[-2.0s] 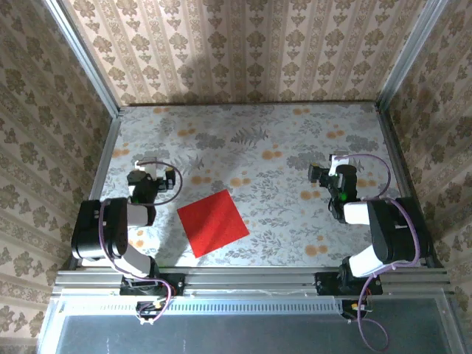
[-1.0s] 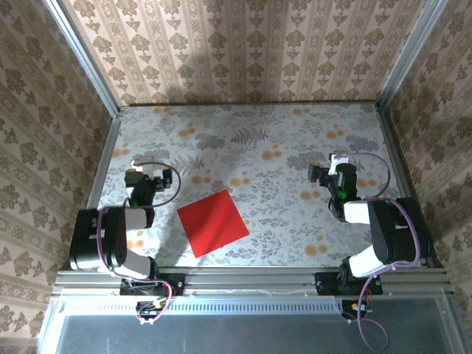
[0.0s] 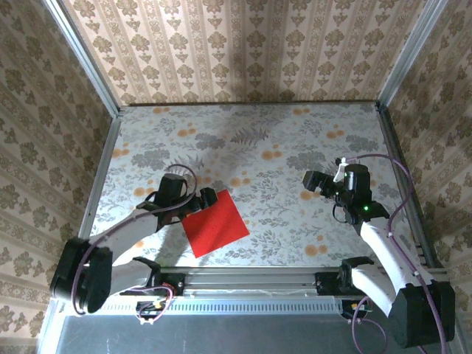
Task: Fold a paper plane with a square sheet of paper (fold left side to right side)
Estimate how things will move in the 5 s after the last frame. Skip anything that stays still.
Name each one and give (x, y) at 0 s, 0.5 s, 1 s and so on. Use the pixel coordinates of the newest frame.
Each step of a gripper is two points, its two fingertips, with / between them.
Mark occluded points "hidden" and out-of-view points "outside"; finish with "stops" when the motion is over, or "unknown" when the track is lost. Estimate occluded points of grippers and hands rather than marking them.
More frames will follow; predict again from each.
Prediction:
red square paper: (213, 223) (225, 217) (237, 212) (240, 211) (240, 211) (240, 210) (241, 209) (244, 204) (265, 185) (255, 185) (242, 185)
robot's left gripper: (195, 207)/(214, 197) (214, 199)/(234, 192) (236, 194)/(256, 194) (221, 185)/(239, 184) (221, 209)/(228, 208) (222, 216)/(227, 214) (224, 214)/(229, 213) (220, 210)/(228, 208) (199, 183)/(215, 183) (210, 174)/(219, 184) (225, 182)/(228, 196)
robot's right gripper: (308, 175)/(331, 181) (308, 181)/(331, 187) (307, 183)/(331, 188) (282, 188)/(304, 188) (254, 192)/(275, 187) (248, 194)/(268, 189) (244, 199)/(263, 193) (246, 200)/(251, 199) (259, 178)/(263, 178) (250, 179)/(252, 178) (247, 178)/(248, 176)

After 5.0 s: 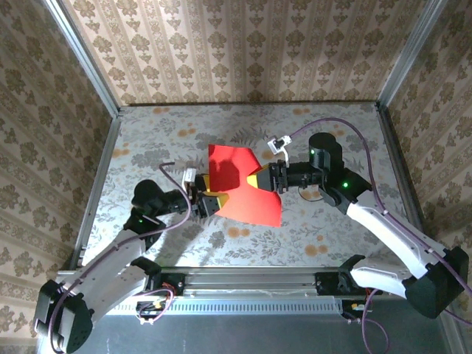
red square paper: (242, 185) (242, 195) (241, 205) (242, 211) (243, 212) (246, 212) (251, 210) stops
robot's left gripper: (225, 182)/(228, 196) (230, 186)/(230, 186) (228, 199)/(228, 199) (223, 211)/(224, 211) (222, 211)/(225, 210) (226, 207)/(234, 206) (241, 204)/(251, 204) (250, 206)/(253, 206) stops
robot's right gripper: (247, 178)/(249, 176) (256, 177)/(260, 175) (269, 185)/(280, 186) (267, 201)/(269, 202) (264, 210)/(265, 210) (264, 210)/(265, 211) (264, 210)/(265, 210) (263, 210)/(264, 210) (263, 209)/(265, 210) (264, 199)/(272, 201) (256, 205)/(262, 207)

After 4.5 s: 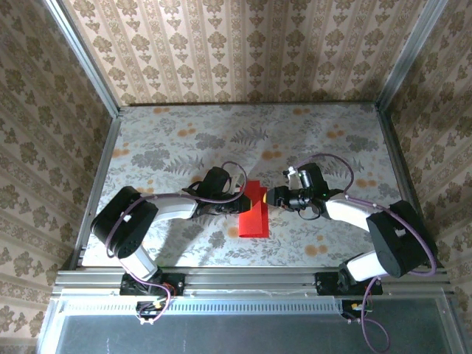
robot's left gripper: (251, 207)/(252, 206) (251, 207)/(252, 206) (245, 206)/(252, 205) (237, 204)/(249, 204) (242, 208)/(250, 208) stops
robot's right gripper: (265, 199)/(272, 201) (256, 205)/(262, 207) (259, 206)/(259, 207) (261, 208)/(261, 208) (260, 208)/(264, 209) (271, 199)/(279, 201) (274, 202)/(283, 205) (274, 202)/(283, 205) (274, 206)/(283, 208) (273, 206)/(280, 208) (270, 207)/(273, 209)

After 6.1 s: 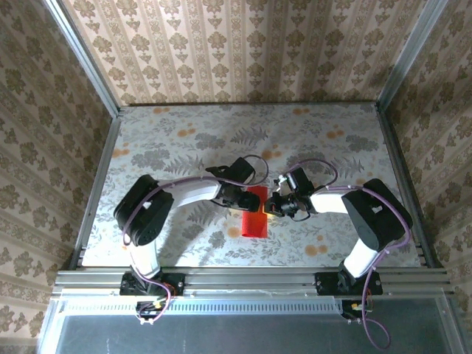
robot's left gripper: (240, 205)/(254, 208) (247, 200)/(249, 200) (250, 207)/(250, 207) (243, 210)/(243, 210) (247, 204)/(247, 204) (248, 211)/(248, 211) (248, 212)/(248, 212) (249, 213)/(249, 213) (249, 213)/(249, 213) (244, 223)/(244, 223) (242, 235)/(242, 235)
robot's right gripper: (264, 211)/(265, 211) (264, 211)/(265, 211) (265, 211)/(265, 211) (265, 211)/(265, 211) (265, 211)/(265, 211) (264, 211)/(265, 211) (264, 211)/(264, 211) (259, 206)/(259, 206) (252, 206)/(252, 206) stops

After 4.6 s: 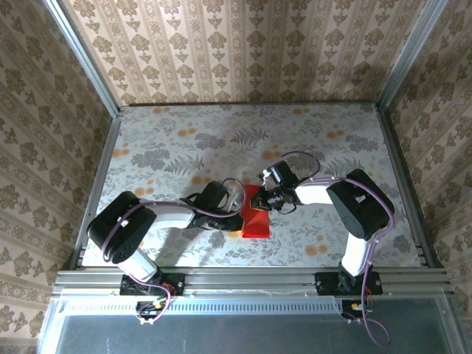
robot's left gripper: (243, 226)/(243, 226) (241, 237)/(242, 237) (241, 219)/(241, 219) (248, 217)/(248, 217) (251, 219)/(251, 219) (253, 220)/(253, 220) (253, 218)/(253, 218) (253, 209)/(253, 209) (253, 208)/(253, 208) (248, 203)/(249, 203) (241, 189)/(241, 189)
robot's right gripper: (252, 206)/(253, 206) (252, 206)/(253, 206) (252, 206)/(253, 206) (252, 206)/(253, 206) (258, 201)/(258, 201) (261, 219)/(262, 219) (261, 223)/(262, 224) stops

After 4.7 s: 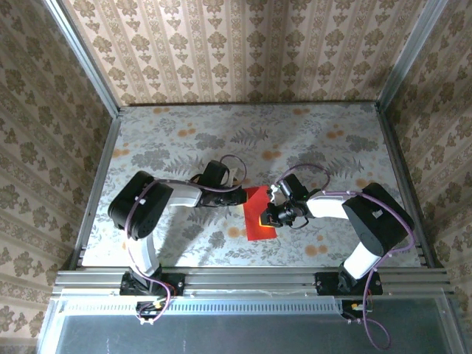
robot's left gripper: (247, 199)/(247, 199) (241, 189)/(241, 189) (243, 186)/(243, 186) (248, 207)/(248, 207) stops
robot's right gripper: (262, 224)/(262, 224) (262, 223)/(263, 223) (261, 221)/(261, 221) (259, 220)/(260, 220) (257, 216)/(259, 217) (270, 213)/(277, 215) (270, 226)/(276, 228) (267, 225)/(272, 227) (266, 218)/(271, 220) (265, 206)/(269, 208) (267, 208)/(268, 208)

